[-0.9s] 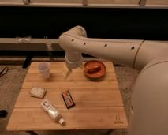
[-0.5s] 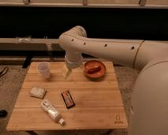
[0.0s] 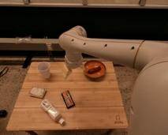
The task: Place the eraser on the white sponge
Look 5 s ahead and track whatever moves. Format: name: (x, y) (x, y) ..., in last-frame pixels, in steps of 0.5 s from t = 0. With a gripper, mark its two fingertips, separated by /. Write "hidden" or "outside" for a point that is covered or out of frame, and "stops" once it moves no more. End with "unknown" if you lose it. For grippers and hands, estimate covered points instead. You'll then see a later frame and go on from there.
black eraser with orange label: (68, 99) (68, 99) (68, 99) (68, 99) (68, 99) (68, 99) (68, 99) (68, 99) (68, 99) (68, 100) (62, 95)
robot's right gripper: (65, 79)/(82, 70) (65, 79)/(82, 70) (65, 79)/(82, 70) (64, 80)/(81, 70) (60, 87)/(73, 73) (60, 93)/(75, 81) (59, 100)/(74, 89) (60, 105)/(75, 93) (61, 105)/(76, 95) (64, 104)/(72, 98) (67, 98)/(68, 97)

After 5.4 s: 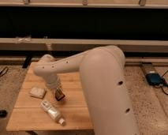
black eraser with orange label: (57, 92) (48, 92) (39, 92) (32, 90) (30, 86) (30, 85) (30, 85) (36, 85) (41, 88) (45, 93) (47, 95)
robot's right gripper: (59, 93)/(59, 93) (43, 98)/(44, 97) (37, 97)/(38, 96) (34, 91)/(34, 90) (31, 87)/(32, 86) (31, 86)/(32, 86) (31, 86)/(32, 86) (34, 89)/(39, 83) (38, 95)/(48, 82) (36, 100)/(47, 85) (36, 100)/(46, 85)

